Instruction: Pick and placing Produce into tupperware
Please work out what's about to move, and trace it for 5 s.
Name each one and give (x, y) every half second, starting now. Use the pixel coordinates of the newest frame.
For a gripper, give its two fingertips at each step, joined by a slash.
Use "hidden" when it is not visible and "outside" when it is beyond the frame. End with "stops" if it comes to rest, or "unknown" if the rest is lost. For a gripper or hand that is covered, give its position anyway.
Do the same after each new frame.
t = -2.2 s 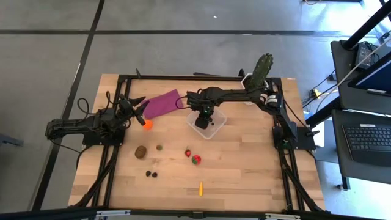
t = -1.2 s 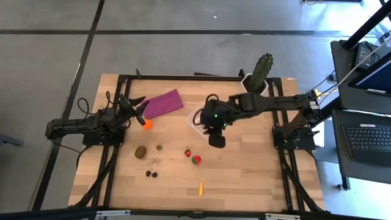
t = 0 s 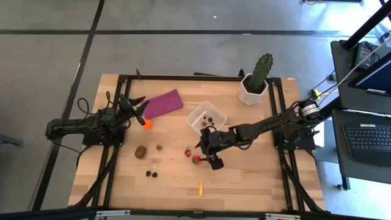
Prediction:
large toy strawberry: (196, 160) (196, 160) (196, 160) (197, 161) (197, 161) (191, 147) (202, 114) (205, 114) hidden hidden hidden
robot's right gripper: (199, 160)/(195, 148) (196, 165)/(192, 154) (197, 167)/(193, 156) (196, 166)/(193, 157) (196, 165)/(194, 158) (193, 158)/(190, 152) (199, 111)/(201, 104) (210, 121)/(211, 115) (211, 125)/(213, 119) (208, 125)/(209, 116) (197, 126)/(197, 115)

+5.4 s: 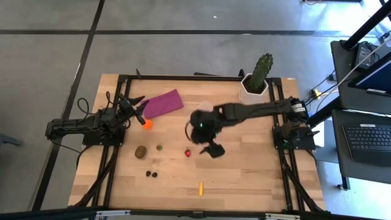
yellow baby corn: (201, 189) (201, 189) (201, 189) (191, 199) (189, 207) stops
robot's left gripper: (145, 97)/(148, 100) (145, 97)/(148, 100) (145, 97)/(148, 100) (145, 97)/(148, 100) (145, 97)/(148, 100) (145, 97)/(148, 100) (146, 98)/(149, 101) (151, 105)/(153, 109) (147, 106)/(146, 111) (150, 102)/(150, 108) (162, 101)/(164, 106)
robot's right gripper: (201, 153)/(194, 143) (197, 175)/(188, 166) (204, 189)/(196, 183) (202, 190)/(195, 186) (201, 190)/(195, 187) (200, 189)/(196, 184) (201, 190)/(204, 186) (191, 171)/(194, 164) (199, 157)/(203, 149) (237, 118)/(242, 110) (256, 113)/(258, 106)

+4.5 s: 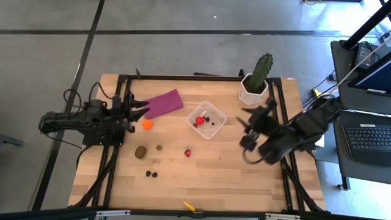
robot's left gripper: (150, 102)/(150, 108) (162, 101)/(164, 106) (168, 103)/(169, 108) (168, 103)/(169, 108) (168, 104)/(170, 112) (167, 100)/(169, 112) (180, 105)/(179, 121) (195, 146)/(190, 160) (192, 182)/(187, 193) (191, 198)/(185, 209) (191, 195)/(186, 206)
robot's right gripper: (237, 118)/(242, 110) (256, 113)/(258, 106) (250, 122)/(251, 115) (249, 120)/(250, 114) (249, 117)/(250, 112) (250, 111)/(252, 106) stops

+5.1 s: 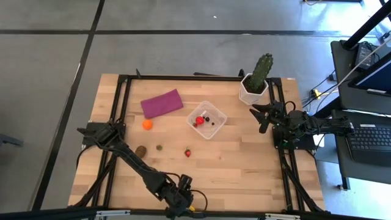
yellow baby corn: (189, 207) (189, 207) (190, 207) (190, 207) (195, 194) (207, 163) (219, 132) (217, 108) (214, 110) (211, 119) (210, 121)
robot's left gripper: (190, 195)/(186, 206) (189, 198)/(184, 208) (189, 199)/(185, 207) (189, 201)/(186, 207) (188, 204)/(187, 205) (191, 195)/(191, 195) (216, 138)/(216, 138) (214, 107)/(214, 107) (211, 114)/(211, 114) (207, 122)/(208, 123) (208, 122)/(208, 123)

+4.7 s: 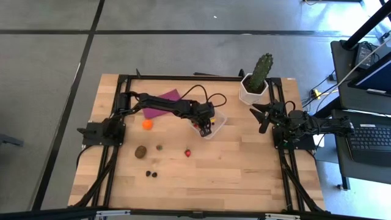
small strawberry: (188, 153) (188, 153) (188, 153) (188, 153) (188, 153) hidden hidden hidden (172, 148) stops
robot's left gripper: (208, 122)/(208, 123) (207, 121)/(208, 124) (206, 104)/(209, 112) (187, 119)/(186, 129) (191, 140)/(186, 148) (191, 147)/(184, 152) (192, 150)/(185, 154) (191, 151)/(185, 155) (191, 150)/(186, 154) (184, 147)/(180, 153) (186, 143)/(180, 153)

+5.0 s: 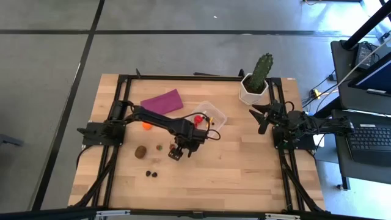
robot's left gripper: (186, 143)/(180, 153) (182, 142)/(177, 154) (176, 141)/(172, 153) (174, 142)/(171, 153) (173, 144)/(170, 152) (173, 144)/(171, 151) (173, 145)/(172, 150) (185, 148)/(183, 152) (216, 112)/(216, 117) (211, 117)/(213, 122) (208, 119)/(210, 124)

